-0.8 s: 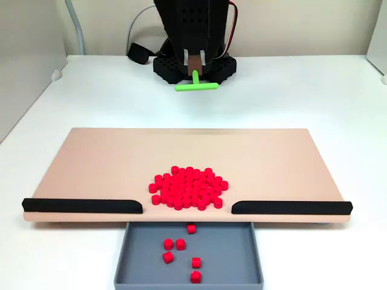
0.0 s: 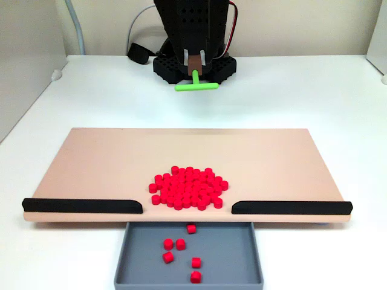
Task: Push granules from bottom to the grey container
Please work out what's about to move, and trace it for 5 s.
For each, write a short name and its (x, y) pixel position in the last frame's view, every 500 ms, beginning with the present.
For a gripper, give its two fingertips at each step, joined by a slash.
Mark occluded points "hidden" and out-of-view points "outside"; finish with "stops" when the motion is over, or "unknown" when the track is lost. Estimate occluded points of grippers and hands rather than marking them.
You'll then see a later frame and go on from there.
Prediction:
green T-shaped pusher with brown handle: (196, 75) (196, 75) (196, 75) (195, 77) (192, 85) (189, 94) (187, 121) (186, 142) (185, 148) (185, 155) (184, 161)
pile of red granules: (189, 188) (189, 188) (189, 188) (189, 188) (189, 188) (189, 188) (189, 188) (189, 188) (188, 190) (187, 192) (187, 196)
black robot gripper: (186, 63)/(203, 63) (186, 63)/(203, 63) (186, 63)/(203, 63) (185, 65)/(202, 65) (182, 73)/(200, 73) (180, 81)/(197, 81) (178, 107)/(195, 107) (176, 127)/(193, 127) (176, 133)/(193, 133) (175, 140)/(193, 140) (175, 146)/(193, 146)

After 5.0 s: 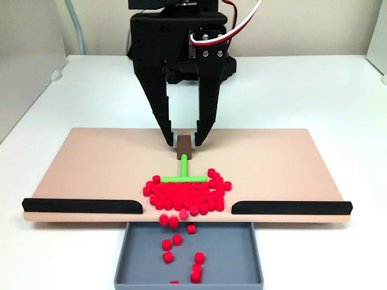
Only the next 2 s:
green T-shaped pusher with brown handle: (184, 161) (184, 164) (188, 126) (189, 74) (204, 59)
black robot gripper: (175, 146)/(193, 146) (175, 148)/(193, 148) (178, 111)/(197, 111) (180, 62)/(198, 62) (192, 49)/(210, 49)

